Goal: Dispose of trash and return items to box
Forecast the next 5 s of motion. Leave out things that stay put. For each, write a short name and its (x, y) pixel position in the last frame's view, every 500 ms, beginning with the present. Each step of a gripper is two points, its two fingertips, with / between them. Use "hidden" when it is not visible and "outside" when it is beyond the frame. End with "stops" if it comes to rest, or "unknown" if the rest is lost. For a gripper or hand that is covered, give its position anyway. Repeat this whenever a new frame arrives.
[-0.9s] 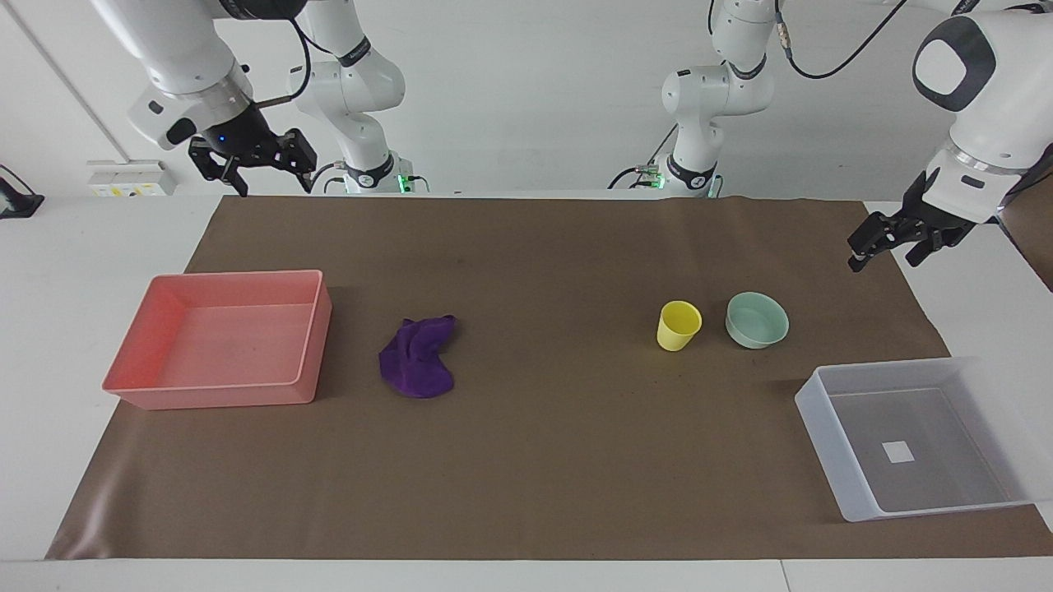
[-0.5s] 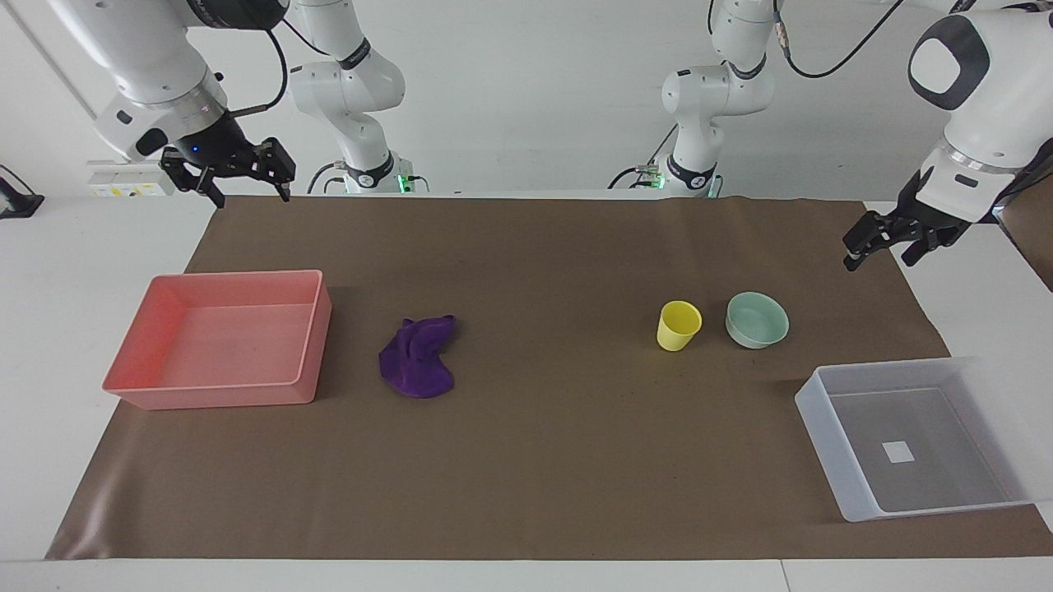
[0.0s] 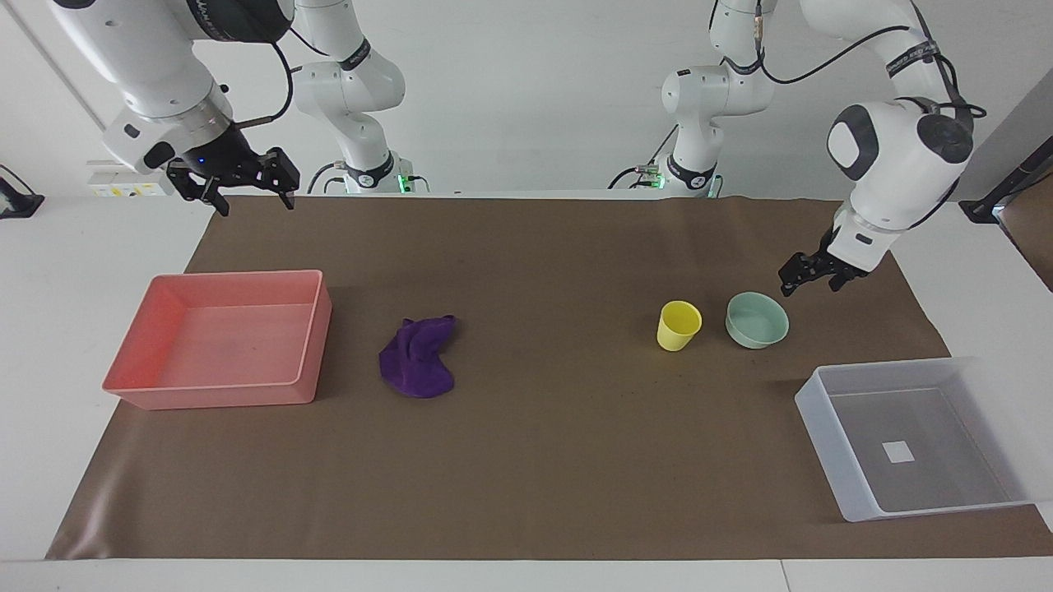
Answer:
purple cloth: (418, 357) (418, 357) (418, 357) (418, 357) (418, 357) (418, 358) (374, 328) (303, 302) (260, 304) (255, 327) (263, 344)
green bowl: (757, 319) (757, 319) (757, 319) (773, 309) (888, 380) (903, 437) (900, 447) stops
yellow cup: (678, 326) (678, 326) (678, 326) (678, 326) (678, 326) (678, 326) (678, 326) (678, 326) (684, 328) (763, 340) (902, 396)
robot's left gripper: (791, 294)/(836, 289) (759, 321)/(798, 316) (775, 324)/(779, 323) (802, 302)/(803, 302) (921, 354)/(921, 354) (920, 438)/(925, 435) (895, 375)/(934, 362) (712, 324)/(758, 321) (689, 337)/(706, 335) (732, 335)/(734, 335) (932, 396)/(933, 396)
robot's right gripper: (229, 210)/(289, 205) (230, 213)/(290, 208) (283, 249)/(339, 241) (360, 305)/(410, 296) (389, 349)/(434, 343) (402, 359)/(416, 357) (372, 326)/(376, 326) (292, 283)/(296, 283) (231, 290)/(235, 289) (237, 322)/(246, 322) (221, 315)/(260, 313)

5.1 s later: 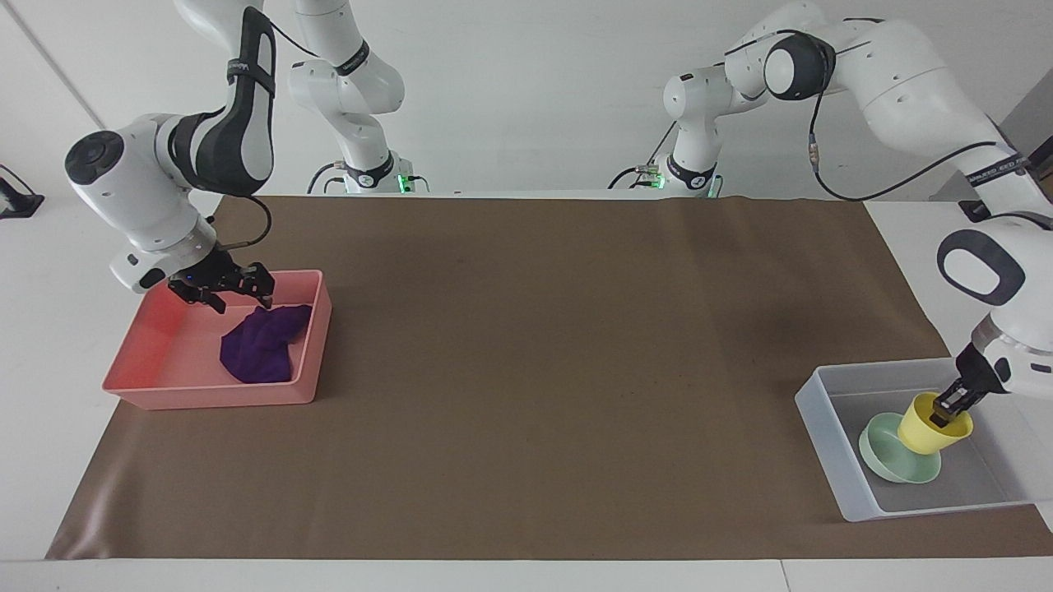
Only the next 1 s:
yellow cup: (933, 423) (922, 457) (921, 454)
robot's left gripper: (937, 424)/(938, 424) (917, 454)/(935, 443) (875, 315)/(916, 302)
robot's right gripper: (223, 309)/(265, 305) (242, 261)/(291, 255) (240, 215)/(299, 209)

